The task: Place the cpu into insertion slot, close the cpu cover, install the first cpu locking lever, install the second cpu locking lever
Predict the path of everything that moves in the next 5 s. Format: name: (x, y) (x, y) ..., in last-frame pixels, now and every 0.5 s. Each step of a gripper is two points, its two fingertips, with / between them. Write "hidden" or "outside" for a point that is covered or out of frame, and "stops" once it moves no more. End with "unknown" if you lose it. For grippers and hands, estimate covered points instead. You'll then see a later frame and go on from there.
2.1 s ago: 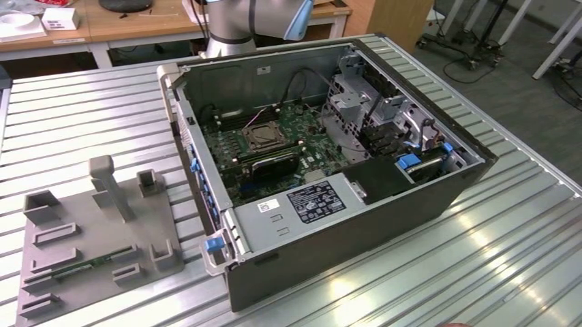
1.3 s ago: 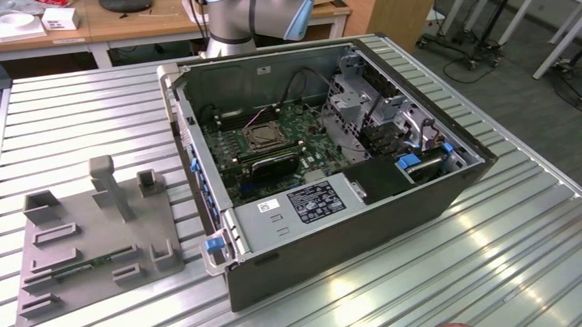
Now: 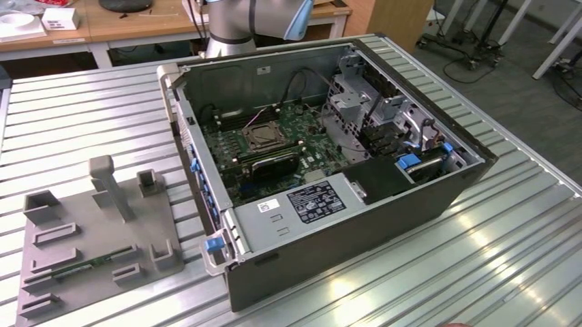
gripper: outside outside outside outside outside (273, 5)/(273, 5) (273, 11)/(272, 11) (272, 16)/(272, 16) (272, 21)/(272, 21) (272, 26)/(272, 26) (272, 32)/(272, 32)

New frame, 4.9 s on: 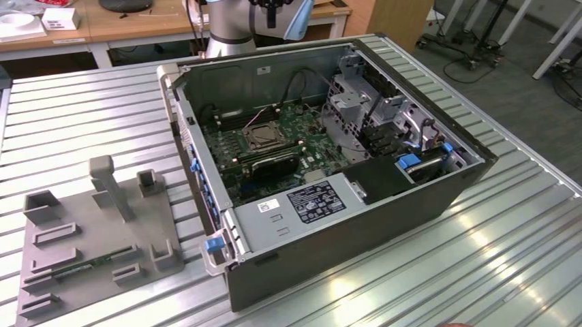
gripper: (272, 31)/(272, 31) (273, 37)/(272, 37) (274, 45)/(274, 45) (276, 53)/(276, 53) (279, 61)/(279, 61) (279, 67)/(279, 67) (278, 72)/(278, 72) (278, 72)/(277, 72) (277, 74)/(277, 74) (276, 77)/(275, 77) (274, 81)/(274, 81)

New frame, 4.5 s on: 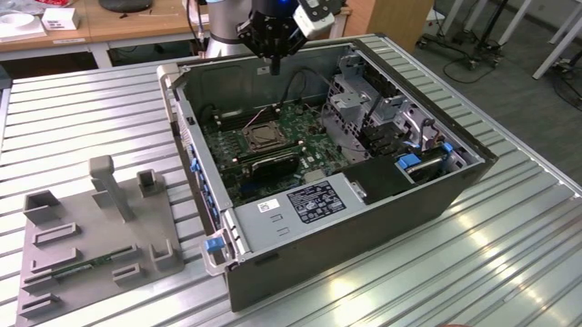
gripper: (276, 77)/(275, 77) (274, 81)/(274, 81) (273, 85)/(273, 85) (273, 88)/(272, 89) (273, 90)/(272, 90) (273, 91)/(272, 91) (272, 95)/(272, 95) (272, 98)/(272, 98) stops

